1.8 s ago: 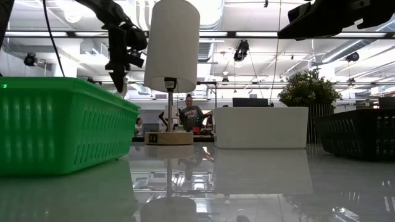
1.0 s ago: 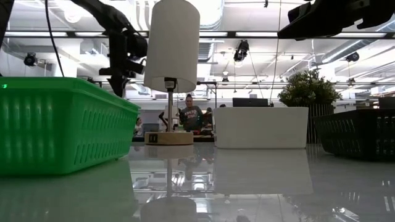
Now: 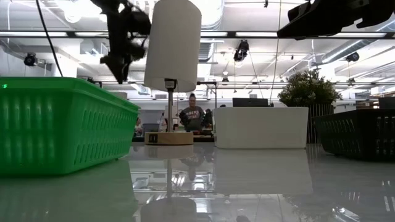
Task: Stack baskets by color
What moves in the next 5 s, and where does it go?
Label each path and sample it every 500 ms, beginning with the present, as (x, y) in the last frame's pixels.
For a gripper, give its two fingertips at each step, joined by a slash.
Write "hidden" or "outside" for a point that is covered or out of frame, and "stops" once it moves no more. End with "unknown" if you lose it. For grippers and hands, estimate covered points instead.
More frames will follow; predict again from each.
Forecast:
white plastic basket: (106, 118) (106, 118) (106, 118) (106, 118) (106, 118) (108, 119) (110, 119) (111, 119) (111, 115) (111, 112) hidden
robot's left gripper: (124, 79)/(120, 82) (110, 75)/(106, 77) (101, 101)/(108, 102) (103, 111)/(111, 113) (112, 110)/(116, 110) (117, 111)/(123, 111) (114, 117)/(119, 117) (114, 119)/(114, 119) (107, 110)/(107, 110) (106, 103)/(106, 103) (105, 87)/(105, 87)

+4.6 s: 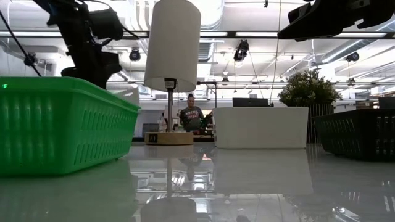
robot's left gripper: (104, 102)/(104, 102) (107, 82)/(107, 82) (99, 95)/(99, 95) (98, 96)/(98, 96) (99, 99)/(99, 99) (97, 99)/(100, 100) (106, 86)/(113, 86) (131, 54)/(135, 50) (139, 29)/(138, 22) (15, 63)/(17, 54) outside
robot's right gripper: (279, 36)/(279, 36) (279, 36)/(279, 36) (282, 45)/(282, 45) (283, 47)/(283, 47) (283, 47)/(283, 47) (283, 47)/(283, 47) (283, 47)/(283, 47) (281, 43)/(281, 43) (282, 38)/(282, 38) (291, 57)/(291, 57) (288, 61)/(288, 61)

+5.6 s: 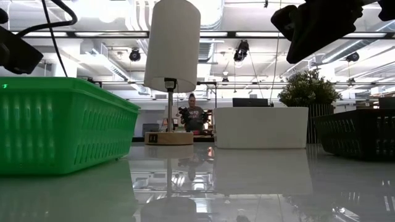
green plastic basket: (65, 125) (65, 125) (65, 125) (67, 125) (70, 126) (71, 126) (73, 126) stops
green plastic basket: hidden (28, 104) (60, 41) (63, 51) (65, 62) (67, 68) (62, 67) (58, 74) (67, 96) (75, 113) (75, 113)
robot's left gripper: outside outside (66, 22)/(66, 22) (73, 22)/(73, 22) (64, 19)/outside outside outside outside (52, 13)/(51, 11) (43, 57)/(43, 56) (129, 27)/(128, 27)
robot's right gripper: (290, 63)/(290, 63) (290, 63)/(290, 63) (293, 66)/(293, 66) (296, 69)/(296, 69) (297, 69)/(297, 69) (291, 64)/(290, 64) (285, 60)/(285, 60) (283, 60)/(283, 60) (283, 63)/(283, 63) (282, 63)/(282, 63) (273, 68)/(272, 68)

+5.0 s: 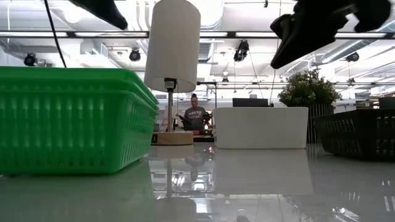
black plastic basket: hidden hidden hidden hidden hidden hidden (248, 120) (253, 77) (314, 58) (356, 76) (358, 93)
robot's left gripper: (129, 27)/(128, 27) (150, 31)/(150, 31) (139, 29)/(139, 29) (135, 9)/(135, 9) (139, 4)/(139, 4) (139, 5)/(139, 5) (139, 5)/(139, 5) (139, 5)/(139, 5) (140, 8)/(141, 8) (140, 7)/(140, 8) (140, 4)/(140, 4)
robot's right gripper: (273, 68)/(272, 68) (255, 76)/(255, 76) (245, 85)/(245, 85) (239, 117)/(239, 115) (235, 120)/(235, 119) (238, 130)/(238, 129) (237, 117)/(237, 117) (232, 68)/(232, 68) (286, 55)/(286, 55) (328, 81)/(328, 81) (323, 94)/(323, 94)

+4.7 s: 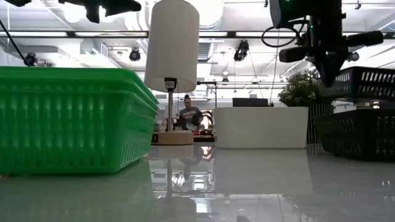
black plastic basket: (361, 84) (356, 101) (352, 113) (353, 115) (355, 120) (355, 125) hidden hidden hidden hidden hidden
black plastic basket: (359, 134) (359, 134) (359, 134) (359, 134) (359, 134) (359, 134) (359, 134) (359, 134) (359, 134) (356, 133) (350, 120)
robot's right gripper: (328, 85)/(328, 85) (320, 99)/(320, 99) (318, 106)/(324, 105) (317, 106)/(325, 104) (325, 115)/(325, 115) (321, 107)/(331, 104) (304, 86)/(307, 86) (331, 80)/(330, 83) (352, 118)/(346, 117) (358, 131)/(356, 130) (344, 102)/(344, 102)

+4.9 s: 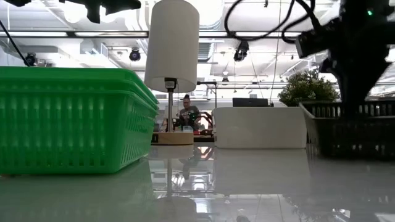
black plastic basket: (351, 129) (346, 97) (342, 83) (342, 93) (345, 100) (350, 113) (354, 125) (355, 129) stops
robot's left gripper: (140, 4)/(140, 5) (140, 4)/(140, 5) (140, 4)/(140, 5) (140, 5)/(140, 5) (140, 5)/(140, 5) (140, 5)/(140, 5) (140, 4)/(140, 4) outside (219, 39)/(219, 39) (246, 49)/(248, 48) (248, 71)/(255, 70)
robot's right gripper: (348, 115)/(348, 115) (331, 70)/(331, 70) (354, 67)/(355, 67) (352, 79)/(352, 79) (351, 80)/(355, 79) (347, 80)/(358, 78) (308, 74)/(309, 74) (282, 52)/(282, 52) (281, 66)/(281, 66) (285, 62)/(280, 64) (298, 74)/(290, 77)

